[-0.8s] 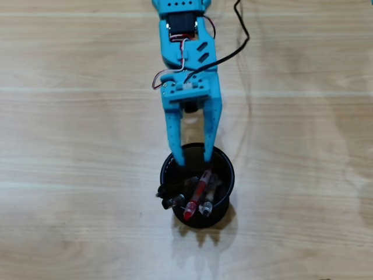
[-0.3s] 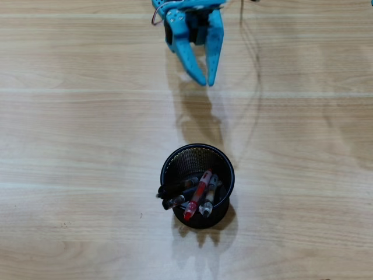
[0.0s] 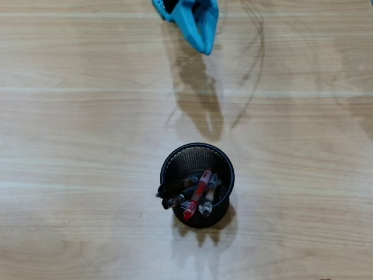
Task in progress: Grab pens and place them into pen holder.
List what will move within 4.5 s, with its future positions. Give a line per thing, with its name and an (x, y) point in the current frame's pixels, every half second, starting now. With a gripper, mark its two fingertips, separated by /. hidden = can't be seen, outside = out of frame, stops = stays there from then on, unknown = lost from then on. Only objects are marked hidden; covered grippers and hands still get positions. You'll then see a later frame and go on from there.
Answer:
blue robot gripper: (205, 52)/(208, 55) (187, 64)/(189, 65) (177, 68)/(179, 68) (176, 68)/(178, 68) (177, 68)/(178, 68) (177, 68)/(178, 68) (175, 68)/(177, 68) (177, 68)/(178, 68) (178, 68)/(179, 67) (180, 68)/(181, 66)

